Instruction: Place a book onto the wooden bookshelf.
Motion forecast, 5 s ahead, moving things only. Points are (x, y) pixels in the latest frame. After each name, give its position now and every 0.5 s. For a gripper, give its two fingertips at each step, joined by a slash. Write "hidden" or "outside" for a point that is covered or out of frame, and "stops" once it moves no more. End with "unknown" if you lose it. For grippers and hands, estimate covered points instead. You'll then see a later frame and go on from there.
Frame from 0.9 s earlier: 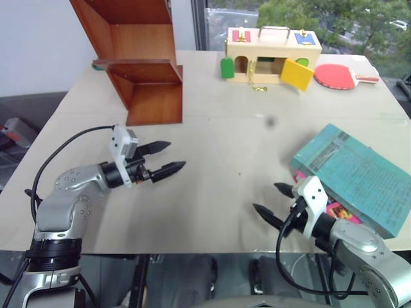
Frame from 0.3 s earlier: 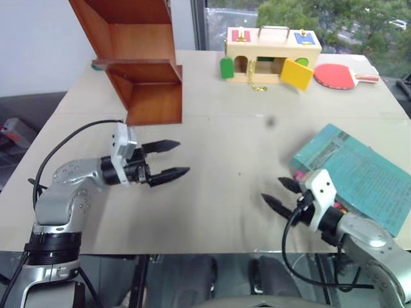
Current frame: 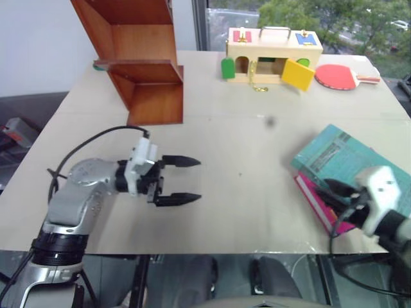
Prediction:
teal book: (356, 176) (356, 176) (348, 169) (344, 166) (340, 165) (333, 163) (291, 152) (272, 147) (272, 146) (253, 147) (243, 146)
pink book: (352, 188) (352, 188) (352, 188) (352, 188) (348, 186) (339, 184) (292, 173) (272, 169) stops
left gripper: (202, 163)/(202, 196) (217, 162)/(215, 198) (220, 162)/(218, 198) (220, 163)/(218, 198) (220, 163)/(220, 199) (218, 164)/(220, 200) (214, 163)/(216, 199) (207, 161)/(212, 195) (202, 158)/(208, 192) (186, 156)/(192, 190) (179, 148)/(188, 170)
right gripper: (323, 180)/(313, 189) outside (380, 212)/(376, 216) outside outside (393, 181)/(392, 187) (338, 171)/(337, 175) (337, 149)/(339, 153) (311, 140)/(313, 144) (284, 144)/(286, 148) (299, 143)/(289, 154)

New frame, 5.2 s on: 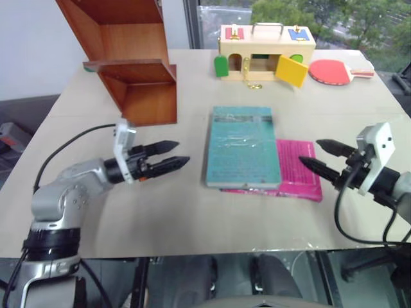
teal book: (243, 146) (244, 146) (248, 145) (243, 140) (243, 142) (250, 153) (246, 151) (244, 118) (257, 27) (195, 38) (133, 49)
pink book: (271, 167) (271, 167) (273, 167) (266, 166) (267, 167) (279, 173) stops
left gripper: (180, 143)/(191, 158) (211, 145)/(207, 151) (229, 143)/(223, 152) (224, 141)/(220, 148) (224, 144)/(219, 151) (231, 153)/(226, 161) (226, 149)/(221, 158) (223, 120)/(218, 124) (235, 33)/(226, 25) (191, 45)/(186, 34) (148, 56)/(145, 44)
right gripper: (315, 141)/(298, 157) (299, 146)/(278, 178) (304, 154)/(279, 184) (302, 155)/(277, 183) (298, 155)/(274, 181) (298, 155)/(274, 182) (299, 156)/(274, 183) (301, 155)/(276, 182) (312, 134)/(285, 161) (311, 103)/(282, 137) (310, 73)/(279, 114)

